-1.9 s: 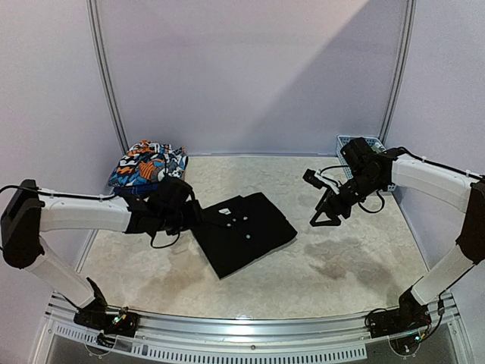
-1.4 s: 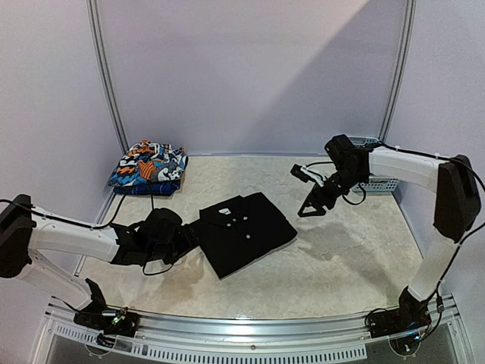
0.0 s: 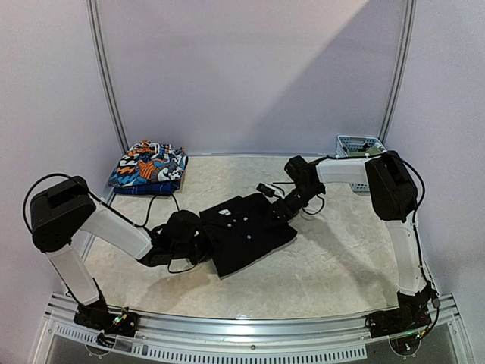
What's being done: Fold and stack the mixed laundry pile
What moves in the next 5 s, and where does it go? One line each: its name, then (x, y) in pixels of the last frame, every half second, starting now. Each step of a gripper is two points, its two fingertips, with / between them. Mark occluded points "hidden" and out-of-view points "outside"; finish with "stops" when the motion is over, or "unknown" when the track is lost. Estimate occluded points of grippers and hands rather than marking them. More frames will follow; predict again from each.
black buttoned shirt: (243, 233) (232, 214) (215, 191) (191, 166) (179, 155) (170, 150) (161, 149) (152, 148) (147, 148) (146, 153) (145, 155)
robot's left gripper: (219, 245)/(222, 242) (213, 197)/(214, 197) (196, 175)/(196, 175) (176, 150)/(177, 150) (170, 132)/(170, 132) (158, 130)/(158, 131) (133, 129)/(134, 129) (127, 142)/(128, 143) (128, 140)/(129, 141) (117, 125)/(131, 133) (169, 95)/(193, 107)
robot's right gripper: (264, 228)/(269, 226) (295, 207)/(301, 200) (305, 218)/(311, 209) (308, 220)/(313, 211) (308, 223)/(312, 214) (307, 228)/(312, 220) (306, 233)/(311, 226) (306, 237)/(311, 230) (306, 238)/(312, 232) (307, 232)/(313, 225) (354, 155)/(367, 151)

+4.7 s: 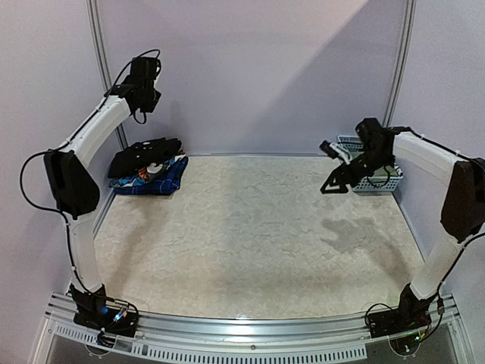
green printed tank top: (369, 164) (369, 164) (369, 164) (369, 164) (367, 159) (315, 202) (272, 241) (275, 248) (273, 234) (270, 221) (263, 229)
robot's left gripper: (127, 90)/(147, 101) (198, 145)/(219, 160) (222, 205)/(240, 217) (224, 210)/(241, 223) (222, 209)/(239, 222) (199, 207)/(218, 220) (174, 200)/(196, 210) (241, 221)/(259, 231) (285, 241)/(300, 247) (268, 228)/(269, 229) (168, 178)/(168, 178)
robot's right gripper: (322, 192)/(330, 185) (362, 161)/(375, 158) (358, 170)/(367, 169) (359, 172)/(362, 172) (368, 141)/(369, 141) (317, 107)/(317, 107) (317, 160)/(325, 157) (321, 213)/(330, 211) (313, 234)/(323, 234) (308, 225)/(308, 225) (347, 170)/(347, 170)

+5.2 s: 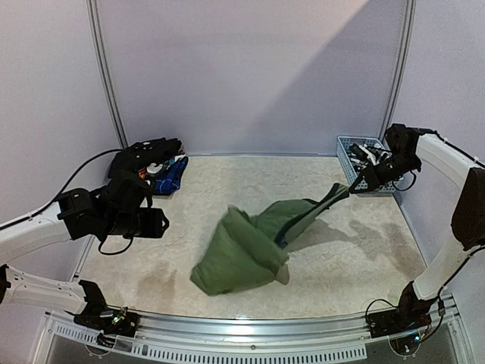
green printed tank top: (258, 243) (271, 252) (271, 252) (266, 244) (258, 235) (256, 244) (260, 250) (260, 250) (260, 250) (261, 250) (264, 248)
robot's left gripper: (156, 223)/(169, 223) (250, 226)/(262, 232) (297, 251)/(309, 262) (293, 259)/(293, 260) (193, 177)/(193, 177) (153, 208)/(166, 217) (164, 217)/(178, 223) (156, 223)/(171, 228) (154, 224)/(169, 229) (152, 225)/(167, 231) (168, 227)/(179, 235)
robot's right gripper: (351, 191)/(351, 191) (349, 208)/(349, 208) (349, 207)/(349, 207) (349, 207)/(349, 207) (367, 198)/(367, 198) (378, 217)/(384, 212) (318, 248)/(316, 240) (298, 261)/(295, 253) (294, 265)/(291, 257) (293, 258)/(292, 256) (292, 209)/(292, 207)

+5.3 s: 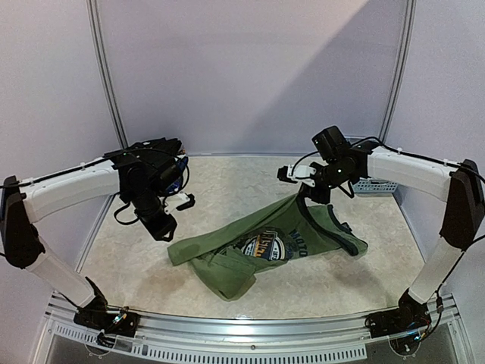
green printed tank top: (268, 245) (268, 246) (269, 245) (271, 235) (260, 172) (252, 146) (257, 158) (266, 183) (252, 209) (237, 236) (236, 237)
robot's left gripper: (164, 232)/(171, 241) (174, 260)/(177, 268) (176, 264)/(179, 271) (176, 233)/(177, 233) (165, 128)/(165, 129) (159, 87)/(160, 88) (154, 50)/(154, 51) (142, 36)/(142, 36) (174, 143)/(174, 143) (169, 156)/(178, 162) (158, 211)/(166, 215)
robot's right gripper: (299, 195)/(299, 194) (297, 199)/(297, 197) (297, 200)/(297, 199) (302, 185)/(302, 183) (328, 134)/(329, 132) (345, 92)/(345, 91) (381, 80)/(382, 78) (403, 93)/(403, 90) (304, 160)/(305, 155) (312, 179)/(321, 165) (333, 193)/(338, 186)

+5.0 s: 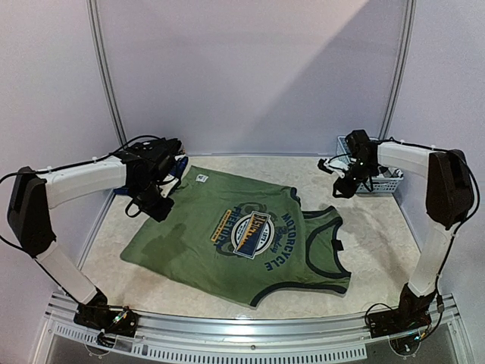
green printed tank top: (236, 237) (236, 237) (236, 237) (237, 237) (242, 236) (258, 232) (258, 233) (254, 242) (244, 254) (236, 259) (236, 259)
robot's left gripper: (158, 213)/(166, 218) (156, 219)/(164, 223) (156, 220)/(163, 224) (163, 220)/(171, 225) (163, 220)/(171, 225) (166, 226)/(174, 232) (173, 247)/(181, 251) (174, 261)/(182, 262) (157, 295)/(166, 296) (152, 250)/(167, 253) (169, 222)/(182, 226)
robot's right gripper: (334, 195)/(338, 189) (341, 214)/(345, 209) (365, 215)/(370, 212) (333, 209)/(335, 207) (354, 217)/(356, 216) (368, 215)/(373, 211) (360, 245)/(363, 237) (356, 242)/(358, 234) (352, 231)/(354, 224) (349, 213)/(352, 206) (351, 222)/(353, 218)

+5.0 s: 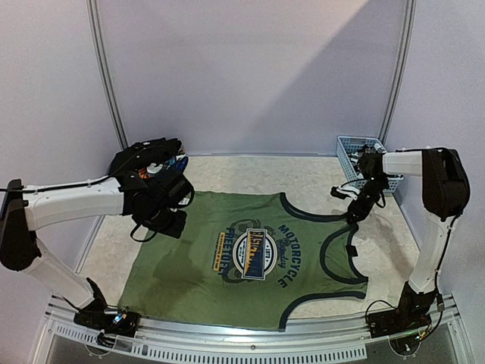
green printed tank top: (235, 259) (253, 251) (258, 249) stops
robot's left gripper: (167, 226)/(181, 229) (172, 186)/(185, 189) (183, 175)/(194, 176) (180, 181)/(190, 182) (180, 186)/(190, 187) (178, 179)/(188, 179) (177, 178)/(187, 178) (177, 177)/(187, 177) (177, 177)/(187, 177) (182, 173)/(192, 174) (179, 184)/(189, 183)
robot's right gripper: (350, 222)/(352, 218) (364, 210)/(368, 207) (346, 188)/(354, 179) (307, 176)/(315, 169) (300, 177)/(308, 173) (297, 185)/(304, 182) (293, 187)/(298, 184) (298, 187)/(303, 184) (297, 191)/(301, 188) stops

